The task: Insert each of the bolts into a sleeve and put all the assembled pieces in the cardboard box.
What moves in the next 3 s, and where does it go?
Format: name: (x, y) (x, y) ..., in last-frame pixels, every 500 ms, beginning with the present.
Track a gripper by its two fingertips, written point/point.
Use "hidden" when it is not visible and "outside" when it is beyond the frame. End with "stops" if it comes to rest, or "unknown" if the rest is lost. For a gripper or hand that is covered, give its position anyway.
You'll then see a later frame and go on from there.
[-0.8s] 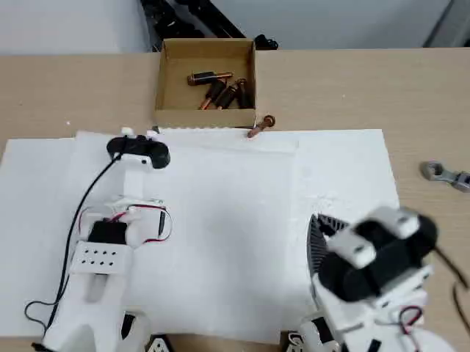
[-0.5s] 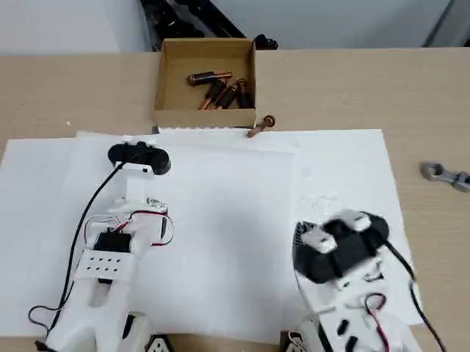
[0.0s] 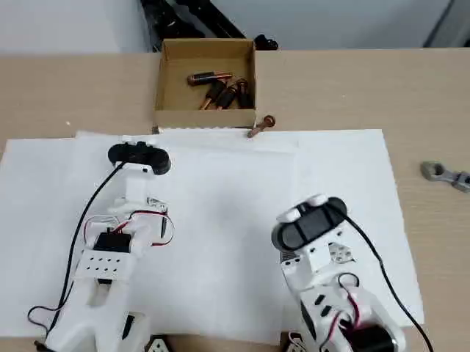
right gripper: (289, 236)/(283, 238) (285, 247)/(279, 249) stops

